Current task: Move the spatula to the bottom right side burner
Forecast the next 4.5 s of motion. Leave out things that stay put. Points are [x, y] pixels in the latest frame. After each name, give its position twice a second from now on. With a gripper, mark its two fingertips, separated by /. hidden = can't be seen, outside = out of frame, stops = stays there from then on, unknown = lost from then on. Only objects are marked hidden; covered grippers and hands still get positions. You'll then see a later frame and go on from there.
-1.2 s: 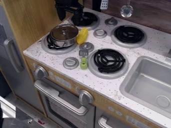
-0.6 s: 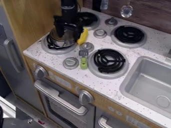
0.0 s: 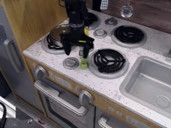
green-handled spatula: [84, 59] [84, 59] [84, 59] [81, 60] [82, 60] [81, 59] [90, 58] [105, 61] [108, 61] [108, 62]
black robot gripper: [68, 55]/[85, 58] [75, 66]/[91, 69] [78, 65]/[92, 68] [76, 65]/[84, 66] [76, 65]/[85, 66] [76, 64]/[83, 65] [85, 62]/[93, 64] [99, 64]/[108, 68] [96, 55]/[110, 59] [91, 46]/[110, 51]

